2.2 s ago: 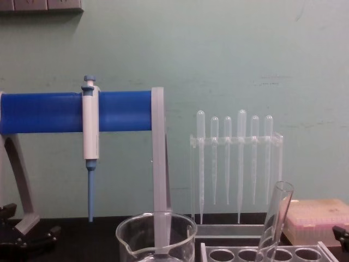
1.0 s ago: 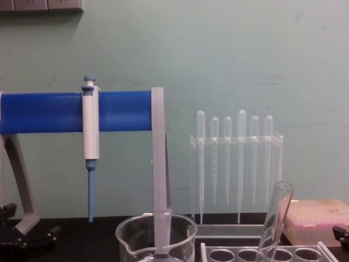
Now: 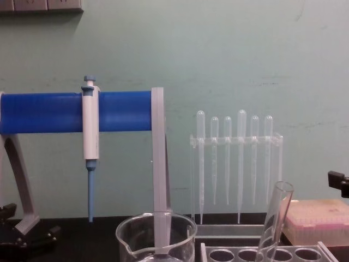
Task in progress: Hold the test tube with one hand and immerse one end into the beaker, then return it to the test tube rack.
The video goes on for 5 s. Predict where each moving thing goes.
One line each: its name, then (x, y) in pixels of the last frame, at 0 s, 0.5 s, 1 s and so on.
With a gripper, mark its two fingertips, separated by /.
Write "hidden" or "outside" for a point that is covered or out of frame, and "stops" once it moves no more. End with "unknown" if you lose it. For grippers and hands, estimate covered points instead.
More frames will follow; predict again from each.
glass test tube with clear liquid: (268, 246) (268, 246) (268, 246) (268, 246) (268, 246) (268, 246) (268, 246) (268, 245) (269, 242) (271, 223) (273, 189)
robot's right gripper: (333, 180)/outside (326, 208)/(344, 179) (316, 254)/(323, 212) (294, 230)/(300, 198) (271, 240)/(277, 205) (266, 238)/(272, 203) (266, 234)/(271, 205) (268, 225)/(271, 212) (270, 223)/(272, 214) (275, 193)/(276, 187) (275, 145)/(274, 139)

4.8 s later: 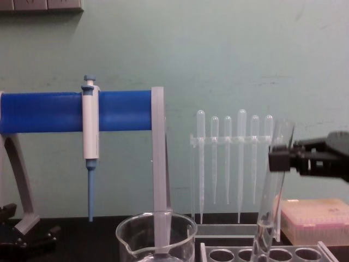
glass test tube with clear liquid: (271, 200) (276, 171) (278, 145) (275, 137) stops
robot's right gripper: (274, 166)/(274, 160) (279, 120)/(278, 116) (279, 104)/(278, 100) (274, 96)/(274, 92) stops

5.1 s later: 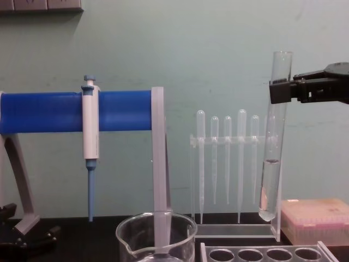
glass test tube with clear liquid: (275, 136) (275, 136) (275, 136) (275, 136) (275, 136) (274, 136) (273, 136) (230, 129) (188, 121) (175, 158) (163, 194)
robot's right gripper: (275, 96)/(275, 92) (275, 96)/(275, 92) (275, 96)/(274, 92) (275, 96)/(275, 92) (275, 96)/(275, 92) (275, 96)/(275, 92) (273, 95)/(273, 91) (235, 78)/(234, 74) (187, 81)/(187, 78) (163, 114)/(165, 109) (153, 155)/(156, 149)

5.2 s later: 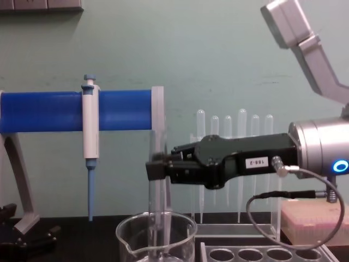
glass test tube with clear liquid: (158, 208) (158, 221) (159, 232) (162, 235) stops
robot's right gripper: (152, 170)/(155, 162) (152, 185)/(155, 177) (152, 200)/(156, 191) (156, 203)/(160, 194) stops

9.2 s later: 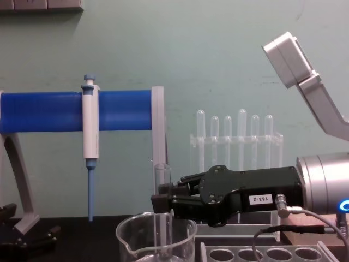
glass test tube with clear liquid: (163, 235) (163, 235) (163, 235) (164, 227) (167, 183) (171, 140) (215, 120) (259, 148) (268, 176) (266, 195) (262, 212)
robot's right gripper: (157, 204)/(161, 195) (157, 204)/(161, 195) (157, 204)/(161, 195) (157, 204)/(161, 195) (161, 165)/(166, 158) (163, 103)/(167, 98) (211, 74)/(214, 71) (264, 108)/(266, 102) (267, 145)/(270, 138) (263, 153)/(266, 147) (260, 181)/(263, 174)

